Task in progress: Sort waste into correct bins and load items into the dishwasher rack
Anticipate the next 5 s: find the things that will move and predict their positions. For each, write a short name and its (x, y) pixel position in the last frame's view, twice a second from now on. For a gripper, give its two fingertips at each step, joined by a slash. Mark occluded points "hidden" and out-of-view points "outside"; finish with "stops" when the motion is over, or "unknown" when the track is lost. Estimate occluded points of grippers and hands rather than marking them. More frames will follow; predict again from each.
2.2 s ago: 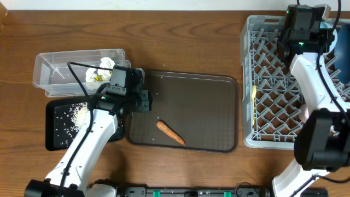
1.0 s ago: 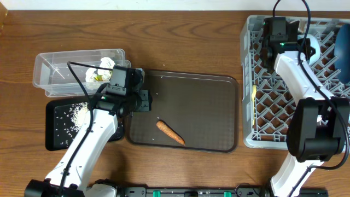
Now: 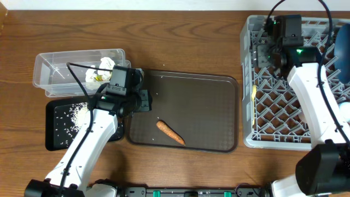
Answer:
orange carrot: (170, 132) (170, 132) (170, 132) (171, 130) (158, 118) (125, 113) (89, 122) (87, 126) (86, 129) stops
robot's left gripper: (140, 100)/(151, 99) (153, 120)/(168, 112) (156, 136)/(168, 124) (164, 132)/(169, 127) (153, 117)/(156, 113) (105, 106)/(108, 102) (76, 123)/(78, 119) (76, 125)/(80, 117) (73, 134)/(78, 126) (80, 151)/(80, 150) (83, 158)/(83, 156)
robot's right gripper: (256, 55)/(281, 52) (248, 56)/(272, 54) stops

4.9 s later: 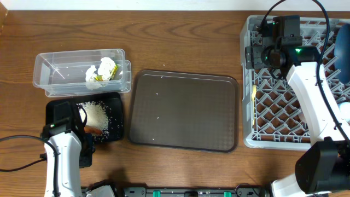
orange carrot: (86, 129) (86, 129) (85, 119) (85, 113) hidden hidden hidden (86, 105) stops
black bin with rice: (84, 121) (84, 121) (83, 109) (83, 102) (85, 99) (86, 96) stops
clear plastic bin: (82, 72) (82, 72) (82, 65) (83, 60) (84, 56) (84, 53) stops
robot's left gripper: (83, 159)/(83, 158) (85, 153)/(85, 151) (83, 140)/(83, 138) (80, 136)/(82, 130) (80, 132)/(92, 116) (90, 110)/(109, 98) (91, 119)/(112, 109) (84, 121)/(109, 110) stops
robot's right gripper: (247, 57)/(272, 54) (247, 57)/(272, 54) (247, 57)/(272, 55) (247, 58)/(273, 55) (248, 52)/(276, 54) (264, 61)/(291, 68) (266, 77)/(293, 84) (275, 89)/(306, 95) (273, 100)/(304, 107) (273, 100)/(304, 107) (270, 99)/(302, 103)

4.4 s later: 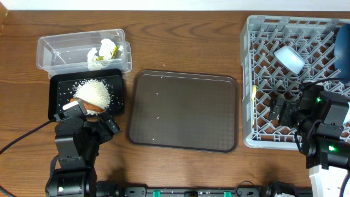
robot's left gripper: (83, 121)/(109, 110) (83, 121)/(109, 110) (83, 121)/(109, 110) (83, 121)/(109, 110) (83, 121)/(109, 110) (83, 121)/(109, 110) (83, 121)/(109, 110) (81, 126)/(108, 116) (86, 115)/(113, 109) (89, 114)/(117, 110) (90, 113)/(118, 111)
robot's right gripper: (273, 100)/(304, 107) (272, 101)/(304, 106) (256, 105)/(287, 103) (255, 111)/(286, 110) stops

